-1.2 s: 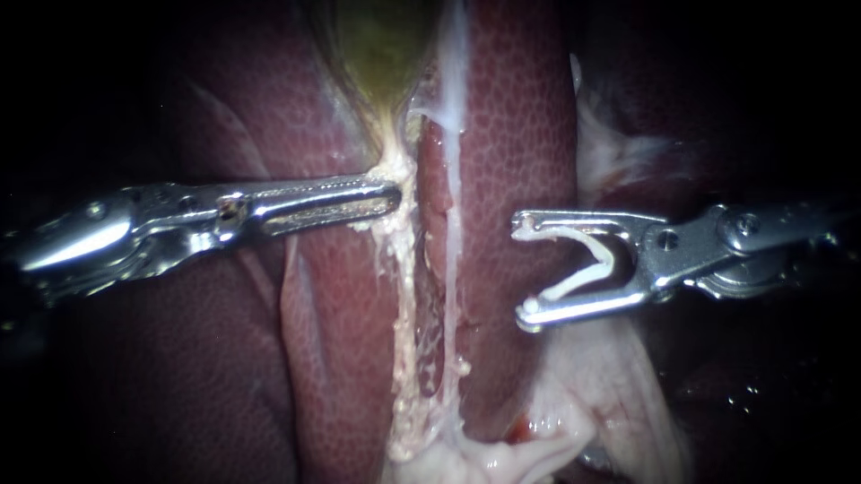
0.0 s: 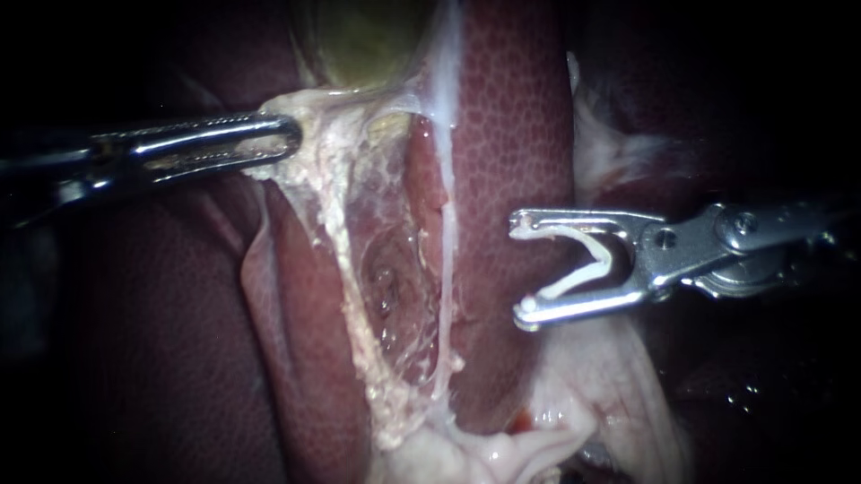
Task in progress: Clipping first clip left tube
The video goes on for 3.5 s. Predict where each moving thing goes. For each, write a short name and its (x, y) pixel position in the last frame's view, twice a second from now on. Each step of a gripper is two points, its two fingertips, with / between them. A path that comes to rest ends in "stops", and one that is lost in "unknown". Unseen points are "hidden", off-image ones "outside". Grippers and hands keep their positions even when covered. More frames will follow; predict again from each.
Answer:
white surgical clip: (568, 266) (533, 273) (449, 290) (408, 301) (383, 324) (372, 344) (367, 358) (362, 372)
left gripper: (301, 136)/(295, 126) (306, 143)/(300, 134) (312, 148)/(305, 138) (314, 150)/(308, 141) stops
right gripper: (513, 221)/(517, 319) (480, 229)/(482, 324) (405, 249)/(400, 337) (369, 261)/(359, 346) (345, 282)/(338, 369) (331, 311)/(329, 383) (322, 340)/(322, 387) (314, 369)/(316, 392)

